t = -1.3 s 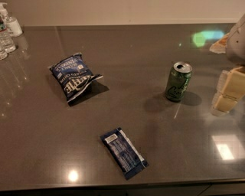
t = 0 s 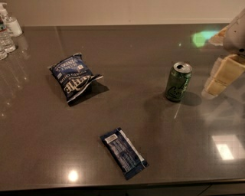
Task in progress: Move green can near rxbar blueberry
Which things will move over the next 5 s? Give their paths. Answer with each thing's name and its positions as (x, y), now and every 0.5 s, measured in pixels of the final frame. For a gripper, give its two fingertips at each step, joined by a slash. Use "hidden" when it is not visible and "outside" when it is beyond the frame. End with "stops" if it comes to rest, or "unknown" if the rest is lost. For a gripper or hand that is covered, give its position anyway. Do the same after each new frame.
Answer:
green soda can: (178, 82) (178, 82) (178, 82) (178, 82) (178, 82) (178, 81) (178, 81) (171, 81) (163, 87) (156, 97) (152, 106)
robot gripper: (205, 96)/(210, 41) (195, 88)/(202, 40) (188, 86)/(196, 42) (183, 88)/(190, 47) (179, 90)/(186, 55) (175, 88)/(181, 63) (173, 85)/(178, 67) (168, 86)/(172, 65) (161, 92)/(165, 70) (154, 102)/(158, 78) (150, 112)/(152, 87)

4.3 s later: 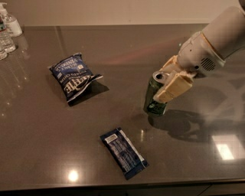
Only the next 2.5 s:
green soda can: (157, 94) (153, 103) (149, 112) (146, 119) stops
robot gripper: (155, 99)/(160, 75) (151, 109)/(154, 84) (147, 119)/(149, 93) (144, 126)/(145, 99) (144, 127)/(145, 100) (148, 136)/(143, 94)

